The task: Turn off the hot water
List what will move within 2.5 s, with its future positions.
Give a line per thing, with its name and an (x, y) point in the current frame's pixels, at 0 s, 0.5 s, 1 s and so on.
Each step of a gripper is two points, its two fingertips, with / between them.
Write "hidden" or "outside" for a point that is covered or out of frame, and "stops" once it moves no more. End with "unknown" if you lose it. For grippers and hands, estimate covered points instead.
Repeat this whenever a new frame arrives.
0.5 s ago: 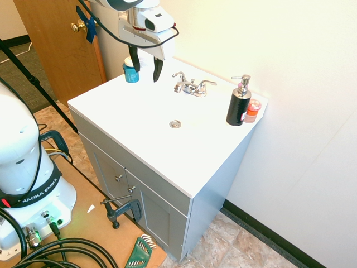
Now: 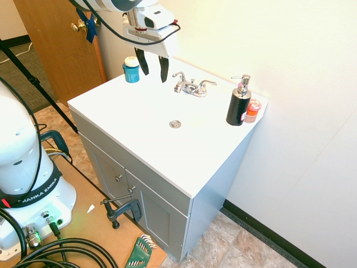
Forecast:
gripper: (165, 80)/(149, 73) (182, 79)/(170, 74) (187, 79)/(176, 75) (189, 81)/(178, 77) (184, 76)/(173, 71) (183, 76)/(172, 71)

